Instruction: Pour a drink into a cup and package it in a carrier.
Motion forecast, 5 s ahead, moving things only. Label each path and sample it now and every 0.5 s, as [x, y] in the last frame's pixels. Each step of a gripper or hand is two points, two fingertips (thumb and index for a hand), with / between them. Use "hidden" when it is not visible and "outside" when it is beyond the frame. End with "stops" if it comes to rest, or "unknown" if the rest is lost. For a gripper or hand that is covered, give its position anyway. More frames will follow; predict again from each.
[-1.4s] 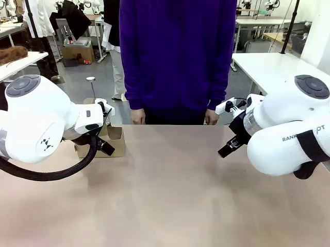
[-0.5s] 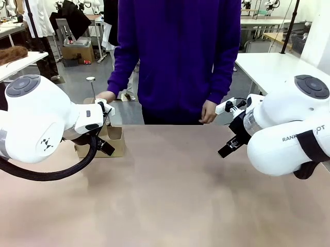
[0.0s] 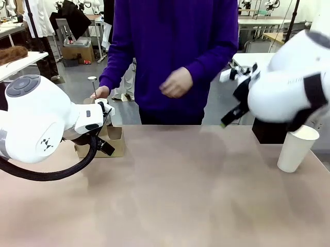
hand on the left: [91, 97]/[97, 103] [95, 97]/[100, 102] [99, 96]/[102, 101] [103, 96]/[104, 101] [103, 96]/[104, 101] [102, 96]/[104, 101] [102, 96]/[104, 101] outside outside outside outside
hand on the right: [161, 87]/[162, 93] [134, 85]/[130, 90] [108, 83]/[98, 87] [87, 82]/[73, 85] [88, 85]/[74, 88] [89, 89]/[75, 92] [92, 95]/[78, 99] [94, 99]/[80, 103] [96, 100]/[83, 103] [95, 100]/[84, 102] [96, 95]/[84, 97]
robot's right gripper: [240, 112]/[223, 122] [290, 80]/[284, 86] [317, 110]/[321, 115] [315, 114]/[319, 119] [323, 116]/outside [329, 127]/outside [317, 136]/[324, 147] [308, 142]/[313, 153] [302, 144]/[307, 155] [293, 142]/[298, 153] [284, 143]/[288, 154]

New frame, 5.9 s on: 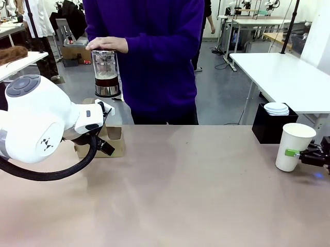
glass French press: [106, 73] [121, 72] [136, 72] [152, 71] [168, 77] [177, 85] [178, 90] [177, 91] [178, 90] stops
white paper cup: [294, 147] [263, 136] [231, 126] [200, 115] [198, 118] stops
hand on the left: outside outside outside [145, 50]/[141, 60] [163, 57]/[159, 66] [178, 67]/[172, 73] [186, 72]/[178, 78] [188, 75]/[181, 79] [190, 75]/[184, 79] [192, 75]/[187, 79] [194, 76]/[189, 79]
hand on the right: [99, 49]/[86, 49] [120, 49]/[107, 47] [140, 49]/[128, 45] [161, 49]/[149, 43] [173, 50]/[172, 52] [180, 56]/[188, 67] [186, 64]/[196, 77] [187, 67]/[199, 81] [188, 68]/[201, 83] [190, 68]/[203, 84] [191, 69]/[204, 85]
robot's right gripper: [283, 142]/[286, 151] [271, 118]/[272, 125] [218, 109]/[215, 114] [195, 112]/[190, 118] [195, 117]/[190, 122] stops

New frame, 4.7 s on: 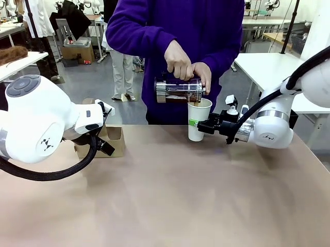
glass French press: [179, 90] [180, 90] [179, 92] [156, 97] [118, 107] [98, 115] stops
white plastic lid: hidden hidden hidden hidden hidden hidden hidden hidden hidden [263, 88] [218, 99]
hand on the left: [193, 76]/[188, 79] [194, 76]/[190, 79] [188, 76]/[181, 80] [154, 77]/[148, 85] [118, 85]/[114, 93] outside [111, 112]/[113, 117] [138, 123]/[134, 126] [160, 118]/[157, 122] [177, 113]/[176, 122] [186, 111]/[186, 130]
hand on the right: [191, 69]/[203, 85] [192, 69]/[204, 85] [187, 70]/[200, 81] [162, 74]/[155, 75] [120, 87]/[107, 87] [112, 97]/[100, 97] [166, 94]/[165, 102] [220, 103]/[228, 110] [257, 93]/[268, 98] [252, 88]/[263, 89] [205, 93]/[211, 101]

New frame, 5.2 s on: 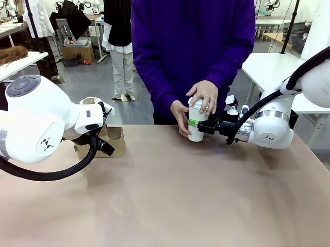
glass French press: [96, 116] [96, 116] [96, 116] [96, 116] [109, 114] [125, 112] [150, 105] [181, 95] [212, 84] hidden hidden
white paper cup: [198, 119] [198, 121] [199, 121] [199, 120] [199, 120] [199, 120] [199, 120] [199, 120] [199, 120] [201, 97] [204, 69]
white plastic lid: [201, 103] [201, 106] [201, 105] [201, 104] [201, 104] [201, 104] [201, 104] [201, 104] [201, 104] [203, 77] [207, 43]
hand on the left: [190, 110]/[189, 133] [191, 110]/[192, 132] [152, 105]/[154, 121] [104, 99]/[106, 107] [105, 96]/[105, 101] [119, 92]/[116, 98] [143, 87]/[139, 93] [173, 79]/[170, 86] [203, 72]/[202, 79] outside outside
robot's right gripper: [194, 116]/[189, 122] [194, 118]/[189, 123] [194, 117]/[189, 122] [194, 117]/[189, 122] [194, 117]/[189, 122] [194, 117]/[189, 122] [194, 117]/[189, 122] [194, 117]/[189, 122] [194, 117]/[189, 122] [191, 93]/[186, 100] [193, 63]/[188, 68]

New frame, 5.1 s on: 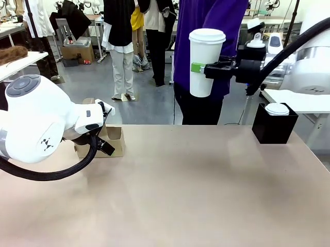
cardboard cup carrier: [99, 137] [99, 137] [99, 137] [99, 137] [99, 137] [99, 137] [99, 137] [99, 137] [99, 137] [102, 135] [124, 145]
white lidded paper cup: hidden hidden hidden hidden [84, 131] [84, 131] [84, 131] [84, 131] [84, 131] [86, 129] [108, 138]
hand on the left: outside outside [255, 41]/[255, 45] outside outside outside outside outside outside [189, 71]/[187, 74] outside
robot's left gripper: [112, 154]/[95, 143] [112, 154]/[95, 143] [112, 154]/[95, 143] [112, 148]/[95, 137] [106, 112]/[82, 105] [99, 94]/[73, 93] [98, 106]/[83, 106] [96, 106]/[89, 106] [95, 107]/[95, 107] [96, 107]/[95, 107] [116, 104]/[116, 104]

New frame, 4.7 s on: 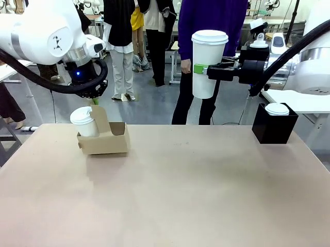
white paper cup: [207, 65] [207, 65] [207, 65] [207, 65] [207, 65] [213, 65] [212, 78] [210, 91] [209, 103] [199, 128] [197, 134]
white plastic lid: [210, 37] [210, 37] [210, 37] [210, 37] [210, 37] [216, 38] [214, 52] [212, 66] [211, 79] [202, 107] [201, 114]
cardboard cup carrier: [103, 133] [138, 153] [156, 168] [162, 175] stops
white lidded paper cup: [88, 128] [122, 145] [140, 161] [146, 168] stops
hand on the left: [189, 71]/[187, 74] outside outside outside outside [136, 94]/[134, 96] [139, 100]/[136, 103] [142, 107]/[139, 109] [145, 113]/[141, 115] [137, 124]/[133, 128] [131, 126]/[127, 130]
hand on the right: outside outside outside outside outside [183, 93]/[185, 95] outside outside outside outside [200, 113]/[203, 117]
robot's left gripper: [98, 103]/[98, 103] [134, 114]/[133, 114] [161, 136]/[160, 136] [168, 142]/[167, 142] [176, 140]/[159, 141] [185, 134]/[158, 133] [158, 112]/[133, 112] [119, 109]/[106, 101] [113, 113]/[103, 103] [81, 129]/[82, 115] [74, 142]/[79, 124]
robot's right gripper: [199, 63]/[194, 68] [199, 62]/[194, 67] [199, 62]/[194, 67] [199, 62]/[194, 67] [199, 62]/[194, 67] [204, 64]/[201, 66] [204, 82]/[209, 84] [201, 96]/[208, 100] [195, 104]/[203, 111] [185, 127]/[196, 138] [178, 132]/[190, 144]

